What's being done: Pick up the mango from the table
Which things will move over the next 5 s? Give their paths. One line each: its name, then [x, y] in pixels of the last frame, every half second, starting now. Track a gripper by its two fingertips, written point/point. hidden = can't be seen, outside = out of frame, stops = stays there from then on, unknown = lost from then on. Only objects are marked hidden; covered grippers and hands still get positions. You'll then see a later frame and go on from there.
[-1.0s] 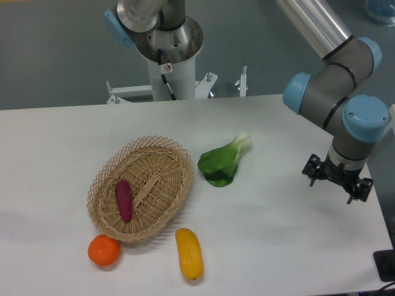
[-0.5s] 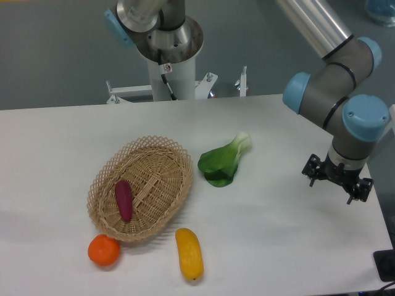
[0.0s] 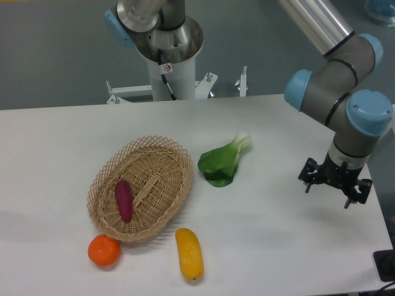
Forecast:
gripper: [345, 204]/[309, 191] [322, 215]/[286, 205] [287, 230]/[251, 226] [254, 241]/[218, 238] [230, 249]/[195, 248] [224, 251]/[189, 250] [221, 255]/[186, 254] [215, 257]/[181, 256] [210, 258]/[176, 257] [210, 262]/[176, 262] [205, 263]/[180, 263]

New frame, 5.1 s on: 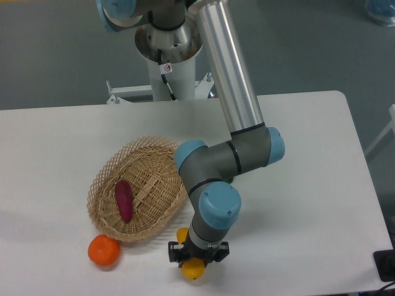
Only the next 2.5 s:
yellow mango: [191, 253] [201, 253] [211, 252] [251, 239] [290, 219] [302, 208]
gripper: [204, 263]/[181, 263] [203, 263]/[182, 263] [219, 262]/[200, 261] [259, 246]/[240, 244] [298, 223]/[281, 220] [313, 212]/[296, 208]

